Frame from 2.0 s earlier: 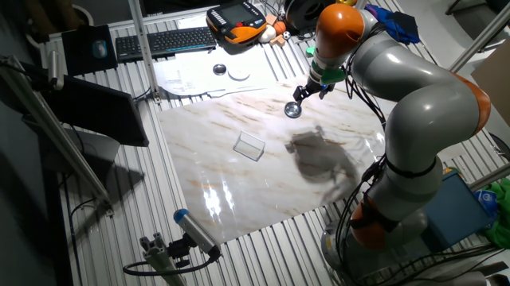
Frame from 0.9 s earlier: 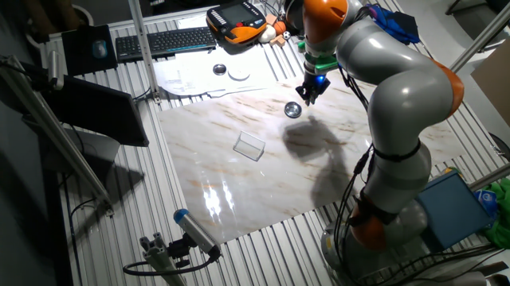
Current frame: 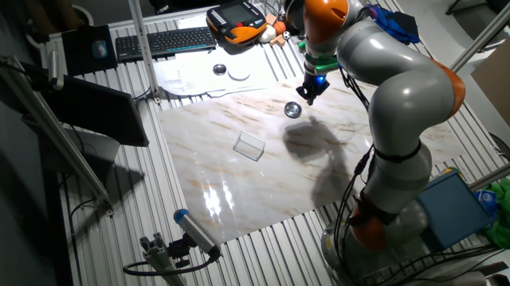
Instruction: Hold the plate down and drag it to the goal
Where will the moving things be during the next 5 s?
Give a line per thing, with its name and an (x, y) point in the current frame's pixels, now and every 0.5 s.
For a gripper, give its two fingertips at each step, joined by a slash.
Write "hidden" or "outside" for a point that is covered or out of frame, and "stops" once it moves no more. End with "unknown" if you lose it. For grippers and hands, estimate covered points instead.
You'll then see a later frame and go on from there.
gripper: (308, 104)/(308, 104) (308, 104)/(308, 104) (308, 104)/(308, 104) (304, 101)/(304, 101) (299, 97)/(299, 97) (295, 97)/(295, 97) (295, 98)/(295, 98) (294, 98)/(294, 98) (291, 104)/(291, 104) stops

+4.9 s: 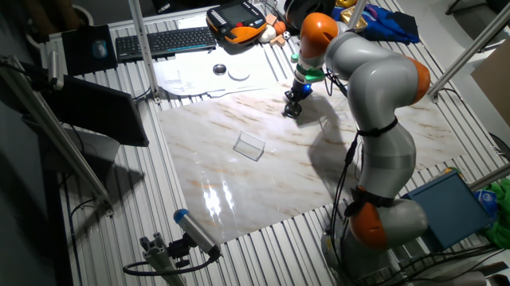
small round metal plate: (292, 110) (292, 110) (292, 110) (292, 110) (292, 110) (292, 110) (292, 110) (292, 110) (289, 112) (285, 115) (284, 116)
gripper: (292, 106)/(292, 106) (292, 106)/(292, 106) (293, 106)/(293, 106) (292, 107)/(292, 107) (293, 107)/(293, 107) (291, 108)/(291, 108) (289, 111)/(289, 111) (286, 113)/(286, 113) (283, 115)/(283, 115) (279, 117)/(279, 117) (277, 119)/(277, 119)

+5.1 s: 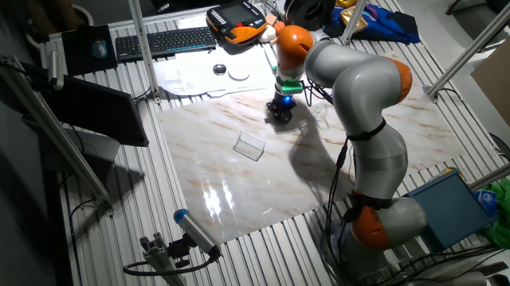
small round metal plate: (284, 116) (284, 116) (284, 116) (283, 116) (281, 117) (280, 118) (279, 119) (277, 122) (273, 124) (269, 126) (266, 128)
gripper: (277, 119)/(277, 119) (279, 117)/(279, 117) (278, 119)/(278, 119) (277, 119)/(277, 119) (275, 121)/(275, 121) (274, 122)/(274, 122) (273, 122)/(273, 122) (270, 123)/(270, 123) (267, 126)/(267, 126) (264, 129)/(264, 129) (260, 131)/(260, 131)

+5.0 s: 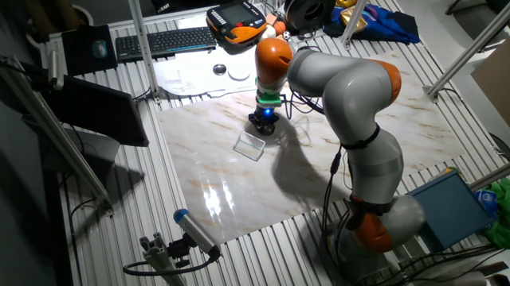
gripper: (260, 131)/(260, 131) (258, 133)/(258, 133) (257, 134)/(257, 134) (261, 129)/(261, 129) (267, 120)/(267, 120) (269, 120)/(269, 120) (267, 123)/(267, 123) (264, 126)/(264, 126) (262, 127)/(262, 127) (269, 120)/(269, 120) (269, 120)/(269, 120)

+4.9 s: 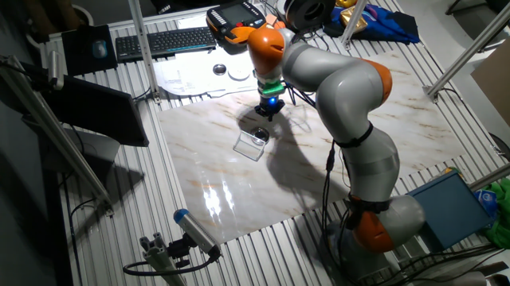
small round metal plate: (261, 136) (261, 136) (261, 136) (261, 136) (259, 137) (255, 138) (252, 140) (250, 141) (248, 143) (247, 144) (245, 146)
gripper: (269, 120)/(269, 120) (269, 120)/(269, 120) (269, 121)/(269, 121) (269, 127)/(269, 127) (268, 130)/(268, 130) (264, 133)/(264, 133) (261, 135)/(261, 135) (257, 138)/(257, 138) (257, 137)/(257, 137) (255, 137)/(255, 137) (252, 139)/(252, 139)

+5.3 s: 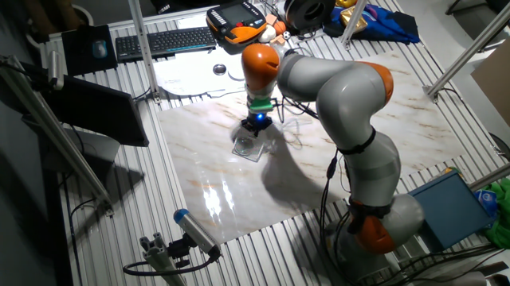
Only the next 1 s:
gripper: (255, 136)/(255, 136) (265, 124)/(265, 124) (276, 119)/(276, 119)

